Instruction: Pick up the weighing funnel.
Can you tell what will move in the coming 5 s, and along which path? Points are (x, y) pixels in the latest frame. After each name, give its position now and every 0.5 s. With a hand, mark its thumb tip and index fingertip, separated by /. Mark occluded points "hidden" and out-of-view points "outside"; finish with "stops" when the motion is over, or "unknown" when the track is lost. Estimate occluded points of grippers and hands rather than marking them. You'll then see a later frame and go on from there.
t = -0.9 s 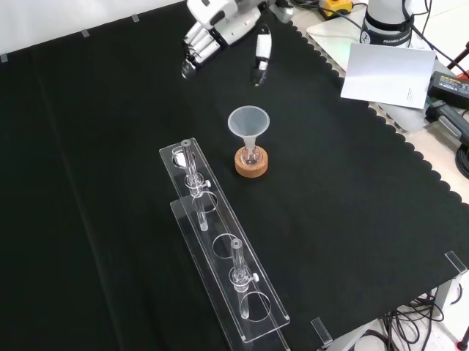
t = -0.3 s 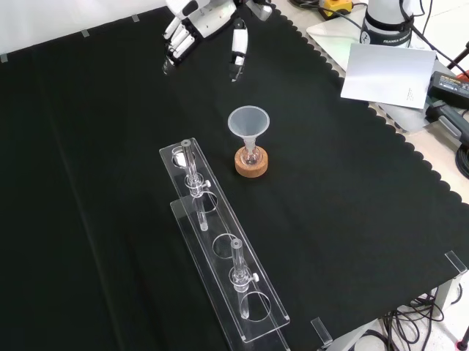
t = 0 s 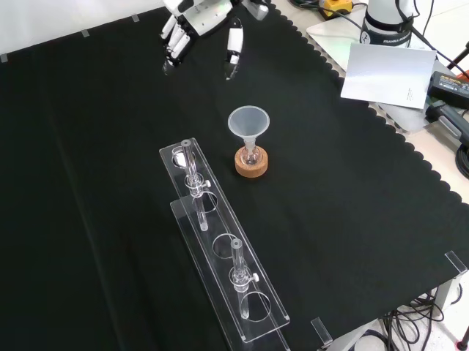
white five-fingered robot hand: (229, 78)/(166, 72) (206, 88)/(149, 83) (199, 118)/(143, 118) (203, 130)/(150, 133) (206, 142)/(156, 147) (206, 150)/(159, 156) (205, 153)/(160, 158) (204, 153)/(160, 159) stops

